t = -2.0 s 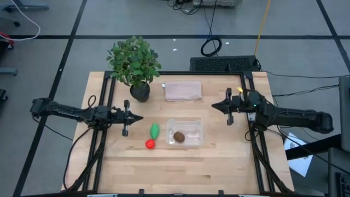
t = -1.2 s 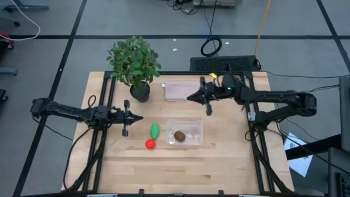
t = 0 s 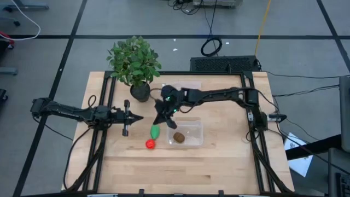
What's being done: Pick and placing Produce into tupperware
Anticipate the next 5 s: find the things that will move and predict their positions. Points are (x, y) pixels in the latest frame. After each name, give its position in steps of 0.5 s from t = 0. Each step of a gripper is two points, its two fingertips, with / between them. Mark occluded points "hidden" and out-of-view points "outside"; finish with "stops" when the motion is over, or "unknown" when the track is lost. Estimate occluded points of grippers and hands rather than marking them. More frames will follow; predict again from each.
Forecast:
red tomato: (150, 144) (150, 144) (150, 144) (150, 144) (150, 144) (150, 144) (150, 144) (150, 144) (150, 145) (151, 147) (145, 154)
robot's right gripper: (154, 123)/(154, 123) (150, 132)/(150, 132) (151, 138)/(148, 133) (154, 146)/(149, 140) (152, 147)/(145, 137) (152, 149)/(146, 138) (152, 150)/(146, 139) (151, 150)/(146, 139) (153, 151)/(148, 141) (153, 150)/(149, 142) (150, 147)/(149, 146)

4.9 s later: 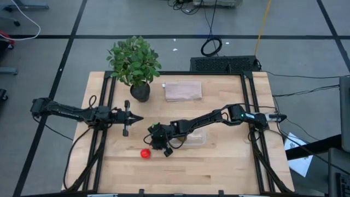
robot's right gripper: (151, 148)/(149, 145) (150, 146)/(149, 146) (150, 146)/(150, 146) (147, 140)/(147, 140) (156, 129)/(156, 129) (155, 123)/(154, 120) (161, 113)/(161, 113) (189, 98)/(189, 98) (208, 99)/(208, 99) (216, 106)/(216, 106) (216, 109)/(216, 109)

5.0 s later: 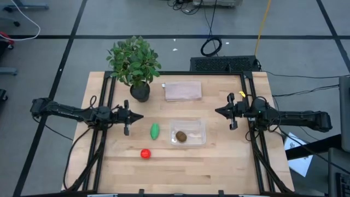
robot's left gripper: (144, 117)/(144, 117) (144, 119)/(144, 119) (143, 114)/(143, 114) (144, 108)/(145, 114) (146, 106)/(147, 115) (151, 112)/(155, 119) (151, 125)/(157, 130) (156, 125)/(162, 130) (155, 125)/(161, 129) (151, 127)/(161, 132) (150, 133)/(159, 138)

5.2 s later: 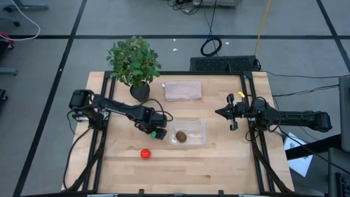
green toy corn with yellow tip: (155, 131) (155, 131) (155, 131) (154, 131) (153, 131) (157, 124) (169, 112) (175, 109) (181, 107) (184, 106) (185, 105)
robot's left gripper: (150, 132)/(159, 137) (151, 127)/(160, 132) (151, 128)/(160, 133) (153, 130)/(161, 135) (155, 129)/(159, 133) (158, 123)/(163, 128) (169, 109)/(172, 115) (176, 106)/(179, 113) (182, 104)/(184, 111) (186, 102)/(188, 110) (187, 101)/(189, 109)
robot's right gripper: (215, 111)/(215, 111) (215, 111)/(215, 111) (215, 111)/(215, 111) (215, 111)/(215, 111) (215, 111)/(215, 111) (215, 111)/(215, 111) (209, 113)/(209, 110) (194, 116)/(193, 107) (191, 108)/(189, 100) (191, 105)/(189, 97) (190, 105)/(187, 96)

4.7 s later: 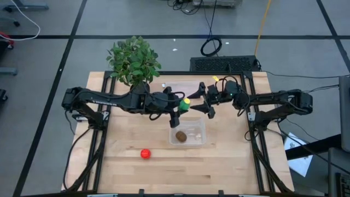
robot's left gripper: (186, 101)/(188, 110) (187, 101)/(189, 109) (187, 100)/(189, 109) (187, 101)/(189, 110) (187, 100)/(189, 108) (186, 100)/(188, 111) (184, 98)/(188, 113) (175, 95)/(180, 111) (161, 95)/(167, 110) (155, 99)/(157, 102) (140, 88)/(140, 88)
robot's right gripper: (190, 105)/(187, 96) (190, 106)/(187, 97) (188, 107)/(184, 97) (182, 107)/(179, 97) (181, 107)/(178, 98) stops

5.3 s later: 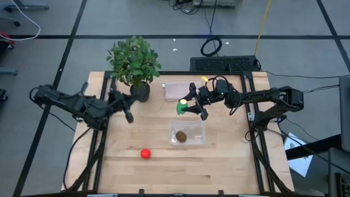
green toy corn with yellow tip: (182, 107) (182, 108) (182, 108) (182, 108) (182, 108) (182, 108) (188, 103) (194, 97) (199, 94) (202, 108) (199, 118)
robot's left gripper: (140, 95)/(140, 95) (148, 110)/(148, 110) (146, 109)/(146, 109) (138, 109)/(138, 109) (141, 109)/(141, 109) stops
robot's right gripper: (182, 107)/(179, 100) (182, 108)/(179, 101) (182, 108)/(179, 101) (182, 108)/(179, 101) (182, 108)/(179, 101) (182, 108)/(179, 101) (183, 108)/(180, 101) (195, 97)/(192, 89) (200, 93)/(198, 85) (199, 109)/(198, 102) (196, 120)/(195, 114)

